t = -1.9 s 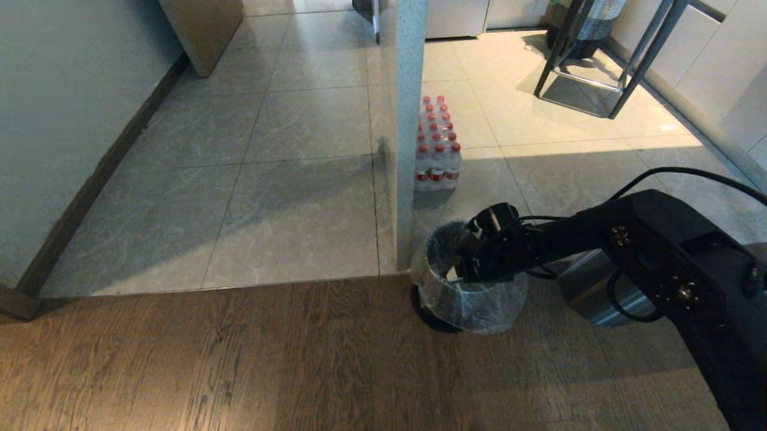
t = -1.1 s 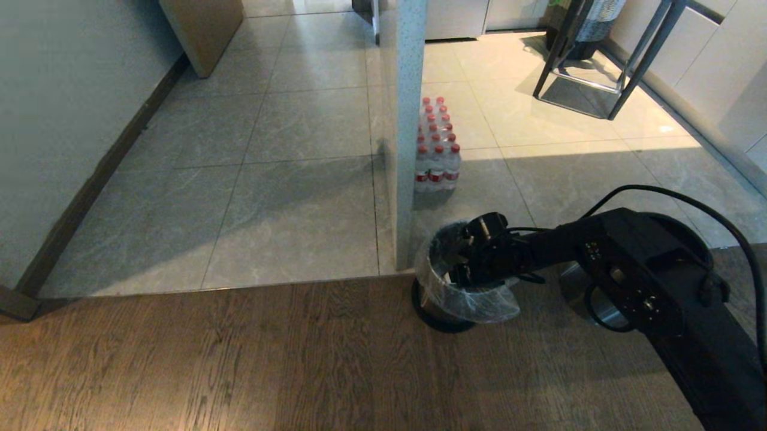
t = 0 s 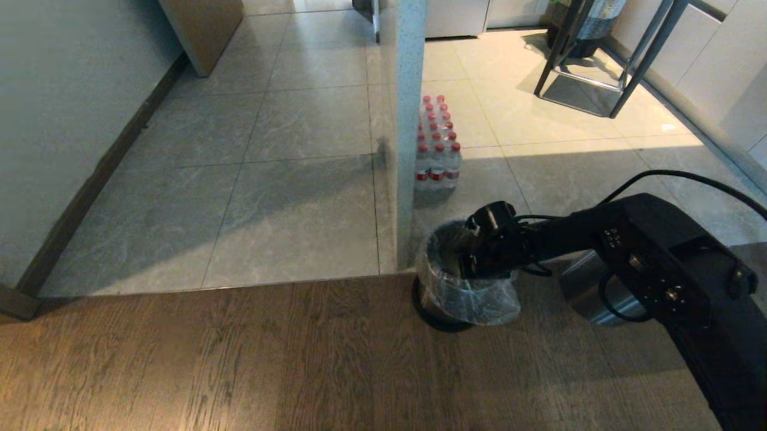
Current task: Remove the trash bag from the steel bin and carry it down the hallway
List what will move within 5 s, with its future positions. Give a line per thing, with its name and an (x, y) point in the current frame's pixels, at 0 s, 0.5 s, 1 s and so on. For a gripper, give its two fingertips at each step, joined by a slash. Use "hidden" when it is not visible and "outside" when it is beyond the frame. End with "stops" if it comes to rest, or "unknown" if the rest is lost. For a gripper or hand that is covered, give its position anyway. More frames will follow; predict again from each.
clear plastic trash bag: (467, 279) (472, 264) (481, 253) (485, 250) (481, 265) (473, 273) (469, 275) stops
robot's right gripper: (465, 273)/(466, 273) (473, 243)/(474, 243) (482, 213)/(483, 213) (483, 201)/(484, 201) (475, 241)/(476, 241) (460, 236)/(482, 234) (465, 219)/(500, 217) (486, 261)/(526, 259) (488, 288)/(530, 284) (463, 271)/(502, 270) (439, 261)/(477, 260)

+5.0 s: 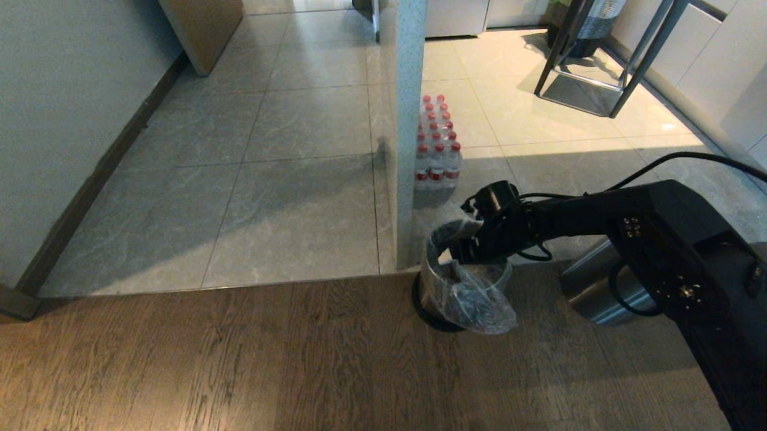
clear plastic trash bag: (469, 279) (471, 275) (468, 272) (462, 270) (455, 266) (452, 263) (455, 260) (459, 257) (463, 254) (465, 247) (467, 239)
robot's right gripper: (439, 261)/(477, 260) (430, 260)/(467, 260) (429, 263)/(465, 263) (429, 273)/(465, 272) (428, 278)/(463, 277) (433, 281)/(460, 280) (448, 274)/(449, 274) (458, 260)/(459, 260) (469, 237)/(470, 237) (471, 200)/(472, 200) (483, 171)/(484, 171)

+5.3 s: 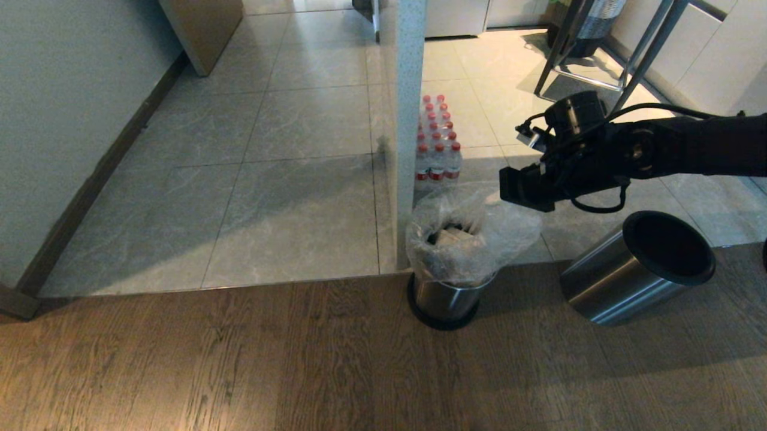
clear plastic trash bag: (469, 235) (468, 244) (468, 253) (465, 258) stops
robot's right gripper: (486, 199)/(487, 199) (490, 258)/(491, 258) (495, 280)/(496, 280) (503, 311)/(503, 311) (490, 309)/(491, 308) (472, 267)/(473, 267) (458, 247)/(459, 246) (444, 242)/(445, 242) (443, 242)/(444, 242) (444, 234)/(445, 234) (445, 233)/(446, 233)

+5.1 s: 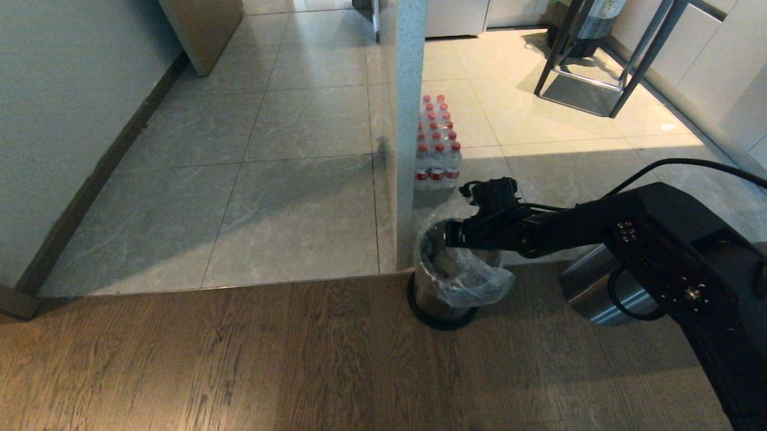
robot's right gripper: (445, 234)/(447, 234) (431, 219)/(454, 221) (417, 220)/(448, 222) (410, 230)/(444, 229) (409, 237)/(444, 235) (416, 241)/(438, 240) (428, 242)/(429, 242) (427, 240)/(428, 240) (446, 229)/(447, 229) (468, 233)/(469, 233) (464, 238)/(472, 239)

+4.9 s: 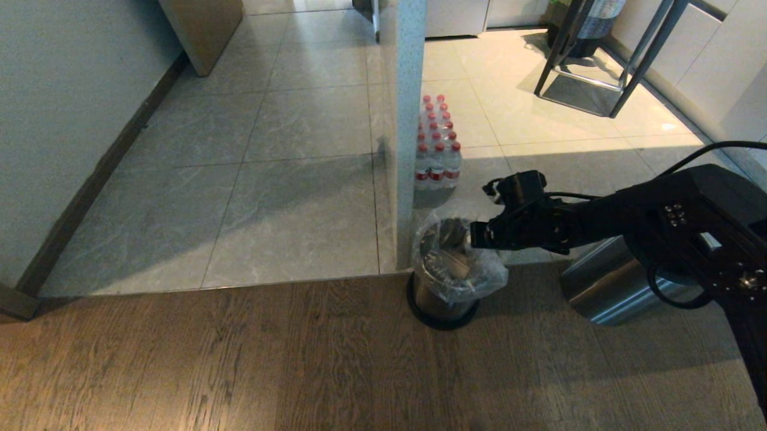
clear plastic trash bag: (459, 254) (458, 255) (457, 256) (455, 258) (456, 259) (457, 259) (457, 259) (459, 261) (461, 260) (473, 245) (482, 222)
robot's right gripper: (468, 238)/(473, 238) (441, 238)/(466, 239) (423, 241)/(456, 241) (418, 248)/(453, 247) (426, 249)/(461, 248) (429, 260)/(463, 259) (426, 266)/(460, 264) (437, 263)/(451, 262) (447, 249)/(448, 249) (459, 219)/(460, 219) (473, 179)/(474, 179)

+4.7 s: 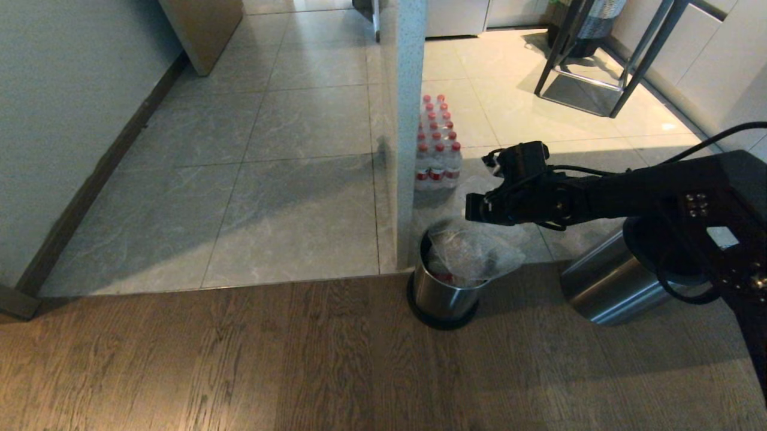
clear plastic trash bag: (477, 239) (487, 211) (529, 150) (642, 262) (695, 377) (686, 390) (698, 383) (689, 383) (686, 383) (683, 384) (693, 383)
robot's right gripper: (463, 210)/(464, 210) (481, 159)/(482, 159) (530, 97)/(531, 98) (689, 171)/(690, 171) outside outside outside stops

